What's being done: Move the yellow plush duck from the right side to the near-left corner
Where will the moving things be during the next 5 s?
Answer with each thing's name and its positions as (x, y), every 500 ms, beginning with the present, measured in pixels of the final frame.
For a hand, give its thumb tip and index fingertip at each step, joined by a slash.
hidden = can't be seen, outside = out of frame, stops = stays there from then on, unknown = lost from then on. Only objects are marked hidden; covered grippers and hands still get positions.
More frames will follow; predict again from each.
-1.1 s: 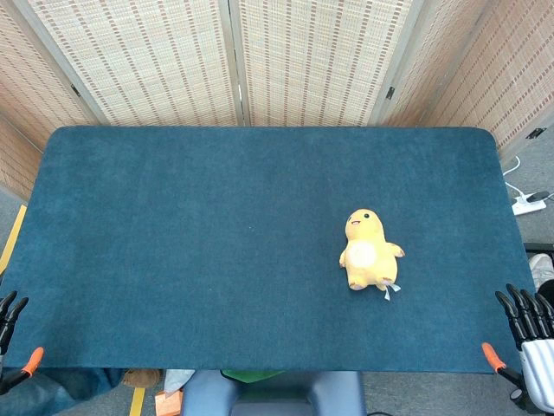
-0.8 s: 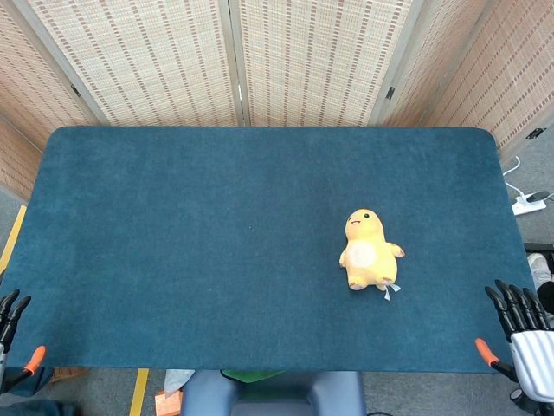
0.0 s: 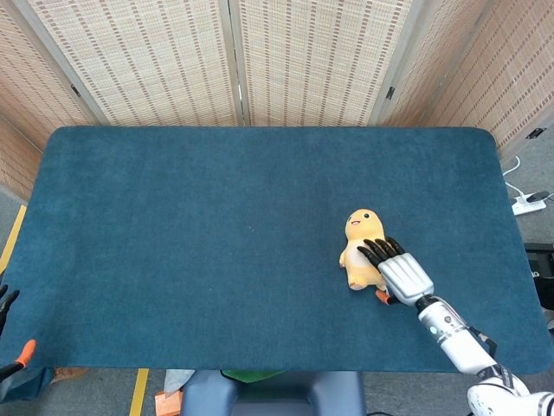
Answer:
yellow plush duck: (368, 251) (368, 254) (300, 264) (269, 293) (270, 297) (270, 298) (270, 298) (270, 298) (268, 298) (254, 294) (216, 293)
left robot hand: (33, 341)/(18, 291) (32, 341)/(16, 291) (33, 342)/(18, 292) (32, 343)/(16, 293) (33, 344)/(17, 294) (84, 343)/(81, 292) (185, 348)/(210, 305) (250, 347)/(287, 311) (281, 340)/(318, 309) (262, 331)/(285, 307) (226, 326)/(240, 303)
right robot hand: (377, 292)/(358, 248) (366, 276)/(354, 252) (310, 296)/(288, 272) (285, 323)/(256, 297) (296, 329)/(259, 294) (375, 341)/(354, 291) (464, 371)/(465, 311) (499, 375)/(513, 314) (516, 374)/(537, 313) (508, 377)/(527, 317) (489, 380)/(500, 320)

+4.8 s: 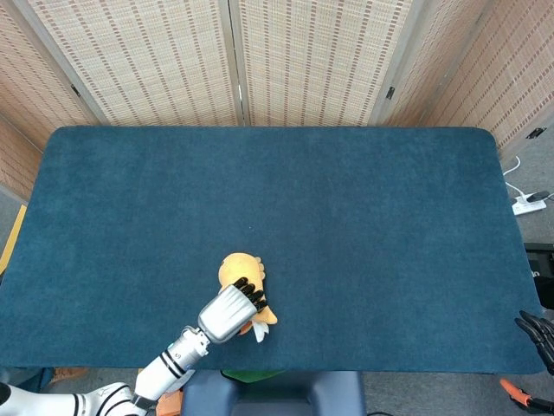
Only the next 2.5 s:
yellow plush duck: (243, 292) (174, 296) (148, 304) (153, 308) (158, 307) (165, 306)
left robot hand: (251, 325)/(267, 303) (189, 328)/(201, 302) (160, 332)/(172, 310) (159, 337)/(170, 311) (132, 347)/(143, 299) (75, 354)/(67, 301)
right robot hand: (501, 380)/(516, 320) (471, 381)/(477, 321) (451, 386)/(453, 326) (445, 390)/(446, 331) (444, 387)/(445, 329) (449, 372)/(451, 315)

